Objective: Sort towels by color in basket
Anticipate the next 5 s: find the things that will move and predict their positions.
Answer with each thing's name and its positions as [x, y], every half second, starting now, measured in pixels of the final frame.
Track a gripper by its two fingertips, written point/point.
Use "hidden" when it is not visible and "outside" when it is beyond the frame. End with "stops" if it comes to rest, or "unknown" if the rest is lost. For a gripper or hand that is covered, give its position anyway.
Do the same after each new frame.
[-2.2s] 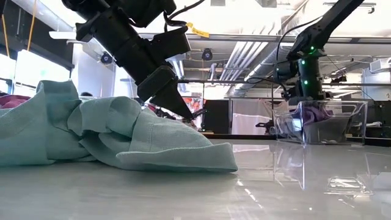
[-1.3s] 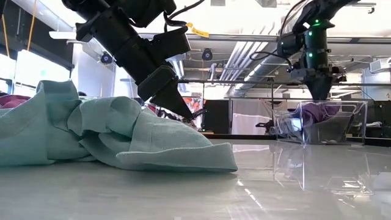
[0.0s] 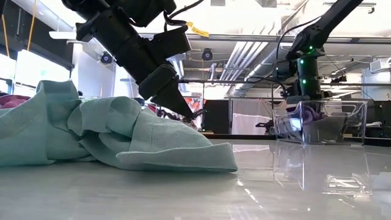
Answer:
robot's left gripper: [188, 111]/[190, 115] [188, 111]/[191, 114] [188, 111]/[191, 114] [189, 110]/[192, 113] [204, 93]/[208, 95] [200, 91]/[204, 94] [201, 91]/[204, 93] [201, 91]/[204, 93] [203, 89]/[207, 91] [227, 57]/[231, 59] [248, 83]/[244, 93]
robot's right gripper: [311, 125]/[312, 124] [304, 103]/[309, 102] [301, 116]/[305, 118] [297, 112]/[301, 112] [289, 45]/[288, 50] outside outside/[351, 18] outside outside [286, 126]/[286, 126] [250, 114]/[253, 116]

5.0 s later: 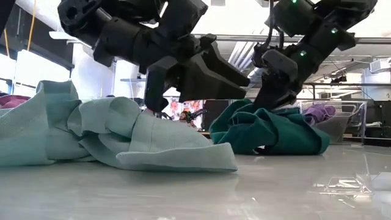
dark teal towel: [268, 131] [266, 133] [269, 133] [260, 132] [252, 131] [239, 118] [243, 123] [251, 129] [253, 131] [251, 131] [243, 132]
robot's left gripper: [248, 83]/[244, 93] [243, 98]/[235, 110] [262, 117]/[260, 121] [260, 112]/[260, 112] [250, 101]/[244, 106] [247, 107]/[238, 124] [242, 101]/[241, 113] [236, 117]/[237, 123] [220, 139]/[220, 140] [221, 136]/[221, 136] [221, 136]/[221, 136]
robot's right gripper: [250, 114]/[253, 116] [261, 64]/[256, 73] [300, 104]/[281, 106] [264, 134]/[260, 126] [256, 145]/[256, 145] [237, 110]/[237, 111] [244, 121]/[244, 121] [251, 123]/[251, 125] [269, 109]/[266, 118] [283, 95]/[272, 96] [249, 127]/[239, 120]

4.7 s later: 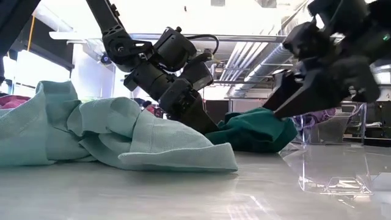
dark teal towel: [250, 131] [238, 133] [232, 130] [231, 130] [230, 131] [230, 133] [263, 103] [291, 82] [298, 89] [304, 97] [305, 102]
robot's left gripper: [221, 136]/[221, 136] [226, 131]/[226, 131] [202, 126]/[203, 126] [195, 143]/[196, 143] [215, 147]/[215, 147] [209, 142]/[209, 142] [181, 122]/[181, 122] [207, 114]/[207, 114] [213, 115]/[213, 115] [211, 117]/[211, 117] [210, 117]/[210, 117]
robot's right gripper: [275, 116]/[261, 112] [241, 137]/[235, 130] [245, 151]/[244, 150] [248, 148]/[247, 148] [227, 116]/[222, 115] [210, 144]/[209, 139] [232, 146]/[232, 146] [294, 75]/[295, 75] [307, 87]/[307, 87] [302, 113]/[307, 112] [304, 75]/[315, 74]

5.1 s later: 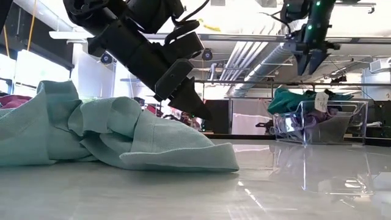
dark teal towel: [304, 102] [300, 112] [297, 110] [296, 108] [296, 108] [302, 105] [301, 104] [304, 109] [304, 111] [304, 108] [303, 107]
robot's right gripper: [300, 76]/[310, 75] [301, 122]/[301, 122] [294, 120]/[296, 120] [279, 83]/[285, 85] [267, 118]/[271, 114] [272, 129]/[276, 122] [275, 96]/[282, 92] [298, 111]/[307, 108] [291, 122]/[300, 120] [299, 92]/[307, 89] [301, 118]/[301, 118]

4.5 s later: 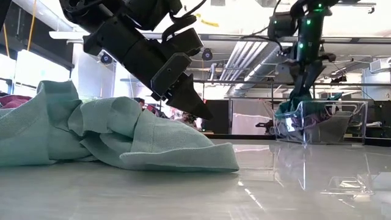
robot's left gripper: [210, 117]/[210, 117] [211, 117]/[211, 117] [211, 117]/[211, 117] [211, 117]/[211, 117] [211, 117]/[211, 117] [211, 117]/[211, 117] [206, 117]/[206, 117] [163, 92]/[163, 92] [166, 76]/[166, 76] [180, 62]/[180, 62] [184, 65]/[184, 65]
robot's right gripper: [299, 92]/[307, 89] [301, 118]/[301, 118] [299, 115]/[303, 114] [300, 97]/[307, 96] [306, 122]/[307, 122] [300, 114]/[306, 112] [295, 95]/[301, 93] [294, 89]/[297, 87] [241, 77]/[242, 78] [243, 85]/[245, 83] [247, 90]/[250, 87]

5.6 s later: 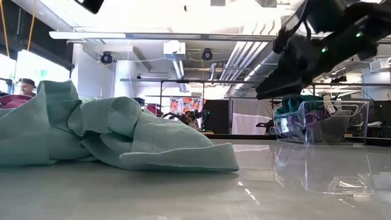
light mint towel: [105, 134] [108, 137] [141, 137] [160, 100] [117, 112] [135, 129] [178, 133] [219, 129] [224, 112] [219, 128] [199, 138]
robot's left gripper: outside [134, 128]/[141, 123] [179, 125]/[180, 125] [190, 50]/[190, 49] [156, 75]/[156, 74] [133, 25]/outside [70, 143]/[48, 152] [201, 115]/[205, 126] [214, 131]/[216, 142] [218, 124]/[221, 132] [166, 62]/[157, 64]
robot's right gripper: [256, 92]/[256, 98] [263, 68]/[261, 78] [276, 75]/[267, 82] [286, 2]/[264, 20] [174, 76]/[173, 81] [219, 136]/[219, 135] [233, 134]/[232, 134] [243, 136]/[241, 137] [228, 55]/[225, 61] [227, 129]/[212, 131] [206, 159]/[206, 159]

